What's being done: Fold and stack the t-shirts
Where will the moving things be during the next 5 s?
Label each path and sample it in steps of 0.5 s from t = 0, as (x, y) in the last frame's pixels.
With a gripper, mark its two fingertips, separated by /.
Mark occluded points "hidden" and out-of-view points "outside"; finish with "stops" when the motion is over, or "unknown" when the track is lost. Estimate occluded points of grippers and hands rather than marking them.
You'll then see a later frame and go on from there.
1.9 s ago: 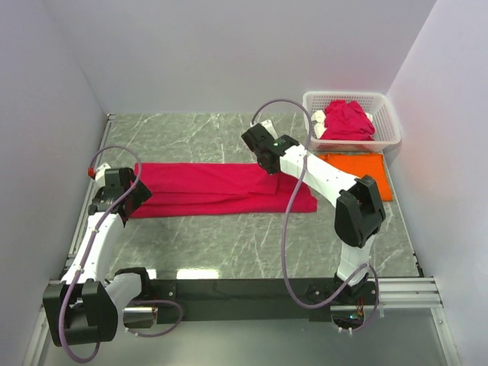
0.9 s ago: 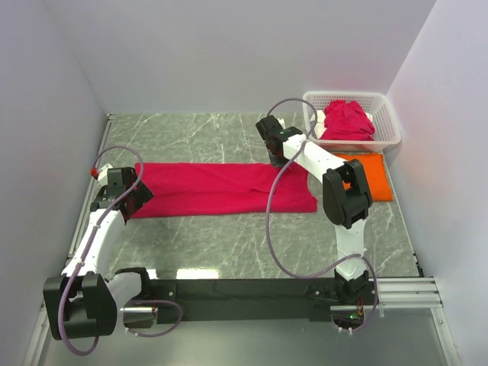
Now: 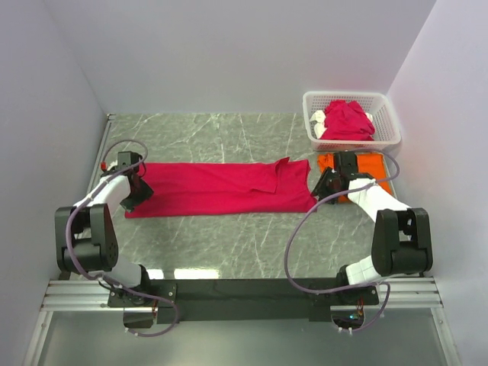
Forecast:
robot's left gripper: (135, 209)/(146, 199) (137, 213)/(148, 203) (136, 214)/(146, 205) (135, 221)/(144, 210) (125, 216)/(144, 197) (129, 208)/(151, 193) (131, 207)/(153, 192) (131, 207)/(153, 192) (132, 206)/(154, 192) (143, 206)/(165, 193) (139, 220)/(159, 205)
robot's right gripper: (311, 195)/(318, 199) (307, 201)/(313, 205) (315, 207)/(315, 207) (321, 219)/(321, 219) (313, 193)/(320, 196) (275, 190)/(281, 194) (274, 192)/(282, 199) (266, 191)/(276, 198) (249, 165)/(258, 171) (276, 170)/(284, 174) (307, 210)/(314, 215)

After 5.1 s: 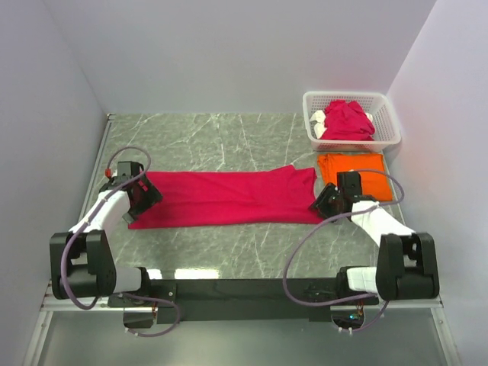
robot's left gripper: (139, 218)/(158, 202) (141, 214)/(159, 199) (136, 223)/(148, 206) (137, 230)/(151, 208) (149, 191)/(171, 181) (151, 197)/(172, 189) (164, 218)/(180, 203) (188, 232)/(203, 214) (148, 219)/(165, 201) (151, 229)/(169, 211) (154, 227)/(173, 210)
robot's right gripper: (310, 208)/(317, 214) (292, 208)/(299, 212) (287, 193)/(293, 197) (285, 161)/(292, 164) (283, 184)/(291, 188) (277, 179)/(285, 183) (273, 151)/(280, 153) (280, 151)/(288, 152) (246, 182)/(252, 182) (237, 217)/(243, 216) (274, 228)/(282, 228)

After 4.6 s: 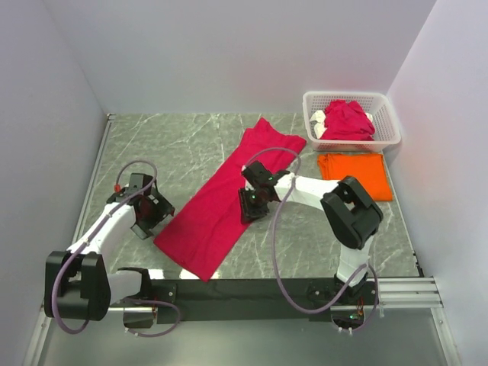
red t-shirt: (227, 199) (229, 204) (230, 204) (230, 204) (234, 204) (245, 205) stops
robot's left gripper: (153, 233)/(171, 215) (154, 219)/(174, 203) (154, 204)/(175, 192) (190, 213)/(209, 209) (211, 226)/(225, 224) (238, 235)/(251, 229) (222, 236)/(242, 224) (199, 257)/(220, 250) (199, 272)/(216, 268) (202, 278)/(215, 276) (210, 280)/(213, 280)
robot's right gripper: (243, 222)/(249, 222) (276, 206)/(283, 206) (267, 150)/(273, 153) (265, 158)/(271, 161) (266, 160)/(271, 163) (246, 151)/(251, 153) (244, 146)/(251, 148) (265, 213)/(270, 213) (267, 259)/(274, 259) (271, 268)/(280, 268) (272, 280)/(280, 280)

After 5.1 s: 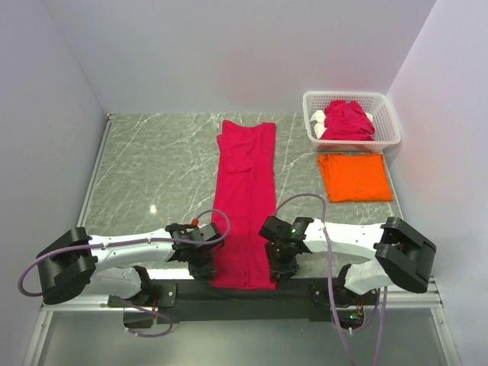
red t-shirt: (245, 206) (244, 208) (243, 206) (244, 187) (244, 178) (244, 177) (244, 176) (244, 176) (244, 176) (245, 175) (244, 181)
robot's left gripper: (210, 280)/(213, 280) (211, 281)/(211, 281) (209, 275)/(209, 275) (211, 212)/(211, 212) (218, 187)/(218, 187) (217, 186)/(217, 185) (217, 189)/(217, 189) (203, 186)/(222, 178) (222, 211)/(226, 210) (226, 214)/(229, 213) (228, 220)/(231, 219)
robot's right gripper: (271, 281)/(279, 280) (272, 283)/(272, 283) (274, 271)/(274, 271) (273, 215)/(273, 215) (276, 193)/(276, 193) (274, 189)/(274, 189) (274, 190)/(274, 190) (269, 181)/(274, 181) (250, 196)/(250, 196) (253, 184)/(253, 184) (263, 163)/(265, 163)

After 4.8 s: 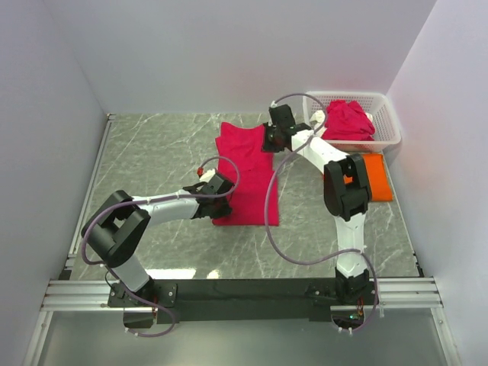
red t-shirt: (246, 175) (241, 190) stops
robot's left gripper: (227, 214)/(229, 213) (217, 232)/(228, 227) (218, 239)/(219, 238) (211, 239)/(214, 237) (210, 191)/(213, 189) (213, 192)/(215, 190) (200, 200)/(219, 190) (202, 238)/(214, 233) (204, 238)/(213, 235) (212, 237)/(214, 236) (212, 238)/(213, 237)
robot's right gripper: (261, 151)/(262, 151) (263, 194)/(266, 195) (261, 229)/(261, 229) (268, 227)/(268, 227) (264, 185)/(264, 185) (270, 188)/(270, 188) (265, 193)/(274, 194) (270, 227)/(283, 228) (271, 233)/(282, 234) (270, 234)/(281, 235) (271, 238)/(277, 239)

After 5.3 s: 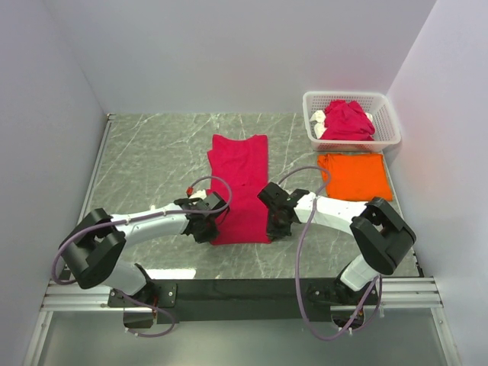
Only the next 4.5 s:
red t-shirt: (239, 191) (239, 213) (238, 219) (236, 207) (236, 205) (236, 202) (236, 199) (238, 198) stops
robot's left gripper: (211, 239)/(211, 239) (209, 253)/(210, 252) (206, 270)/(207, 270) (199, 219)/(200, 219) (199, 199)/(199, 199) (199, 188)/(200, 188) (202, 185)/(202, 185) (198, 186)/(201, 184) (190, 187)/(212, 179) (199, 175)/(220, 174)
robot's right gripper: (271, 240)/(271, 240) (276, 254)/(276, 254) (282, 267)/(282, 267) (277, 225)/(277, 225) (274, 201)/(274, 201) (272, 189)/(272, 189) (271, 186)/(271, 186) (273, 184)/(274, 184) (274, 177)/(282, 177) (271, 180)/(279, 179)

